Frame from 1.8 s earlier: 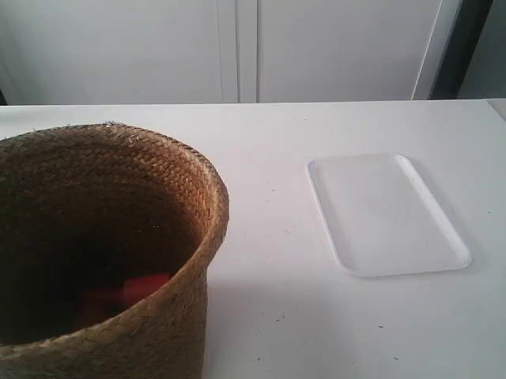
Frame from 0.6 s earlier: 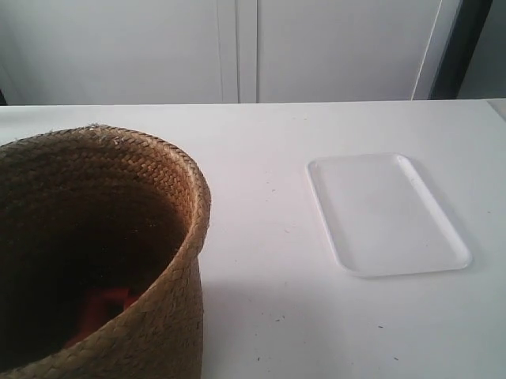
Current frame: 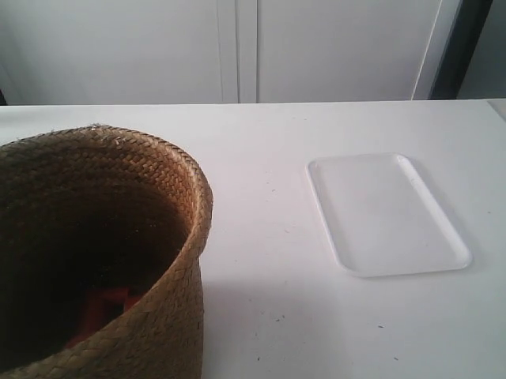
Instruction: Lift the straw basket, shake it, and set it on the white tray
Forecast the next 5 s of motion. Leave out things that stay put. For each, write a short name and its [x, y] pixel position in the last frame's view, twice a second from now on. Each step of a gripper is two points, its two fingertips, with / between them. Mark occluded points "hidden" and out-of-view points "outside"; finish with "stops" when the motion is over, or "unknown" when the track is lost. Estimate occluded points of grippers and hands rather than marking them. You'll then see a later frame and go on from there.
woven straw basket: [98, 257] [98, 257] [107, 261] [110, 263] [113, 263] [115, 264] [115, 262] [139, 184] [177, 216] [213, 148] [205, 128]
red cylinders: [117, 320] [117, 320] [132, 334] [139, 339] [143, 340] [147, 341] [143, 345] [154, 192] [209, 200] [233, 150] [217, 129]
left gripper: outside outside outside outside outside outside outside outside [43, 186]/[33, 215] [14, 60]/[8, 84] outside
right gripper: outside outside outside [406, 270]/[431, 308] [323, 244]/[348, 280] [222, 215]/[245, 240] [192, 227]/[213, 238] [245, 141]/[260, 173] [312, 200]/[329, 243] [374, 86]/[394, 127] [364, 52]/[383, 93]

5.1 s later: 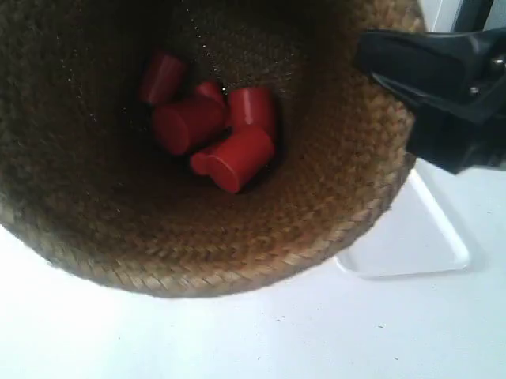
woven straw basket: [202, 128] [204, 132] [207, 135] [210, 139] [197, 199] [196, 194] [266, 136] [345, 131] [386, 133] [392, 133] [392, 131]
red cylinders: [212, 128] [208, 133] [203, 138] [199, 144] [210, 216] [205, 251] [270, 214] [348, 216] hidden hidden hidden
left gripper: outside outside outside outside outside [57, 119]/[47, 144] [106, 65]/[94, 84] [227, 97]/[218, 83] [293, 96]/[285, 79] [304, 84]/[297, 73] [295, 75]/[294, 62]
right gripper: [359, 52]/[376, 93] [364, 56]/[383, 96] [368, 59]/[389, 99] [373, 62]/[395, 103] [345, 160]/[352, 204] [342, 169]/[351, 208] [423, 108]/[438, 119] [462, 93]/[475, 105] [471, 82]/[485, 92] [459, 82]/[475, 88] [463, 69]/[479, 73]

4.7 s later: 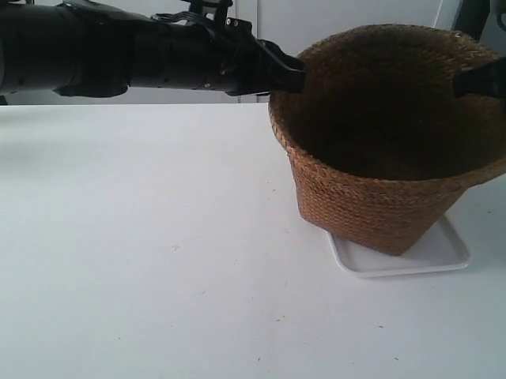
left gripper: [304, 81]/[297, 71] [290, 71]/[291, 56] [276, 60]/[285, 42] [184, 11]/[217, 8] [11, 4]/[100, 28] [47, 156]/[109, 229] [86, 225]/[129, 311] [71, 226]/[120, 291] outside outside outside
right gripper: [454, 84]/[470, 88] [469, 59]/[484, 62] [484, 33]/[498, 36] outside outside outside outside outside outside outside outside

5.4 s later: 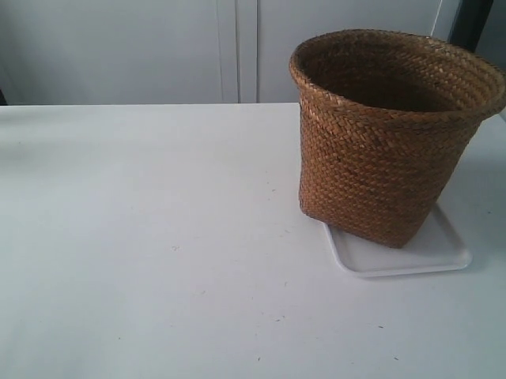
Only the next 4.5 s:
right gripper: outside outside [489, 289]/[504, 324] [494, 296]/[504, 320] [498, 302]/[504, 318] [498, 304]/[504, 320] stops

